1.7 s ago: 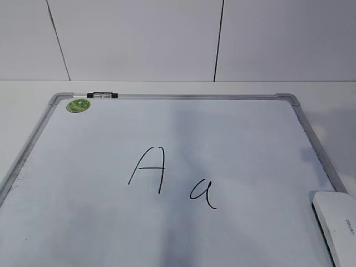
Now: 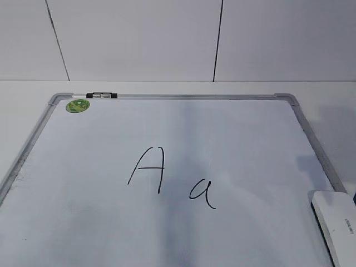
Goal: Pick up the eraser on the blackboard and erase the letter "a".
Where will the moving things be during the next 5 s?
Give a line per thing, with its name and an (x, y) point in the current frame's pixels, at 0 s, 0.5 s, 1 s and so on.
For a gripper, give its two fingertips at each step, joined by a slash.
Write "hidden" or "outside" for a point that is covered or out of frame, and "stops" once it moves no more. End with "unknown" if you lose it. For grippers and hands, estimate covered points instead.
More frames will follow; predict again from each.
right gripper: (355, 214)/(355, 211) (346, 228)/(355, 225) (339, 230)/(355, 227) (332, 232)/(355, 229) (327, 234)/(355, 231) (324, 236)/(355, 233) (324, 236)/(355, 233) (324, 238)/(355, 235) (324, 239)/(355, 235) (324, 239)/(355, 235) (327, 232)/(355, 229)

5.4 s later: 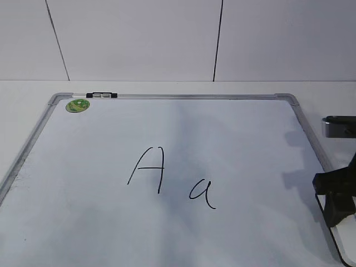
left gripper: outside outside outside outside outside (4, 155)/(0, 154) (13, 163)/(0, 162) (17, 165)/(0, 164) (17, 167)/(1, 166) (18, 168)/(5, 167) (18, 168)/(9, 168)

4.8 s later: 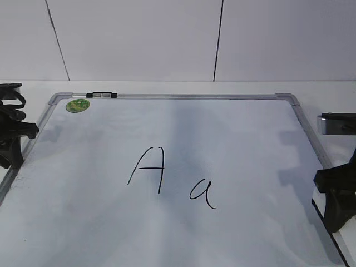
white whiteboard eraser: (348, 229) (348, 229) (348, 229) (310, 209) (272, 189) (240, 176) (234, 187) (231, 189) (226, 192) (212, 203) (210, 205)
right gripper: (330, 233)/(355, 228) (330, 233)/(355, 228) (330, 233)/(355, 228) (292, 213)/(322, 204) (255, 194)/(287, 181) (223, 181)/(258, 164) (216, 193)/(252, 176) (214, 195)/(250, 178) (209, 199)/(243, 180) (195, 210)/(230, 188) (193, 212)/(228, 190)

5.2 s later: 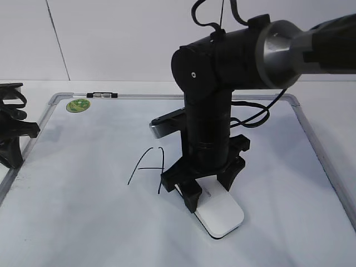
white whiteboard eraser: (210, 206) (224, 190) (234, 133) (283, 74) (355, 70) (351, 92) (336, 122) (323, 139) (318, 144) stops
right gripper: (192, 212)/(228, 191) (207, 195)/(243, 179) (215, 137)/(254, 122) (259, 75)/(306, 62) (331, 70)/(355, 60) (332, 93)/(355, 88) (316, 122)/(355, 120) (304, 139)/(344, 140) (299, 145)/(338, 145) stops

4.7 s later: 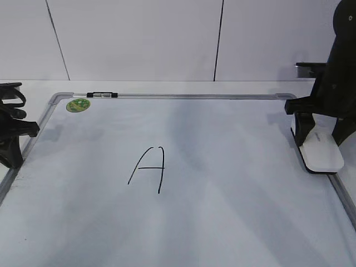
white whiteboard eraser: (317, 145) (316, 145) (311, 151) stops
left gripper: (17, 168)/(12, 168) (17, 168)/(12, 168) (17, 168)/(12, 168) (17, 168)/(12, 168) (17, 168)/(11, 168) (15, 162)/(6, 163) (7, 141)/(0, 141) outside outside outside outside
right gripper: (298, 146)/(337, 146) (297, 147)/(336, 147) (293, 151)/(331, 151) (294, 149)/(331, 149) (301, 142)/(338, 141) (309, 126)/(348, 125) (313, 105)/(351, 105) (325, 65)/(355, 66) outside outside outside

